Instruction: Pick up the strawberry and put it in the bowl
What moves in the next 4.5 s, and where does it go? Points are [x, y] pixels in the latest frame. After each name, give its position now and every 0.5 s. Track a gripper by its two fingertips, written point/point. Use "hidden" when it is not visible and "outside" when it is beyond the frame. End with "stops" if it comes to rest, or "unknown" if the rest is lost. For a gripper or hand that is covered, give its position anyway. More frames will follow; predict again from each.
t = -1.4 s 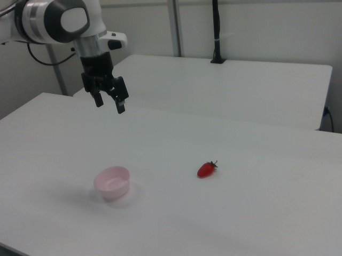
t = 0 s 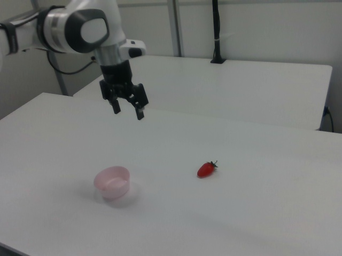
red strawberry: [207, 170] [207, 170] [207, 170] [207, 170] [206, 168] [201, 161] [177, 159] [141, 163] [122, 176] [110, 184]
gripper: [140, 118]/[118, 113] [166, 132]/[147, 125] [194, 154]/[180, 144] [208, 167]/[198, 157] [213, 175]/[206, 167] [213, 165]/[207, 159] [187, 160]/[179, 157] [145, 164]/[136, 162] [121, 163]/[108, 161] [116, 136]/[97, 134]

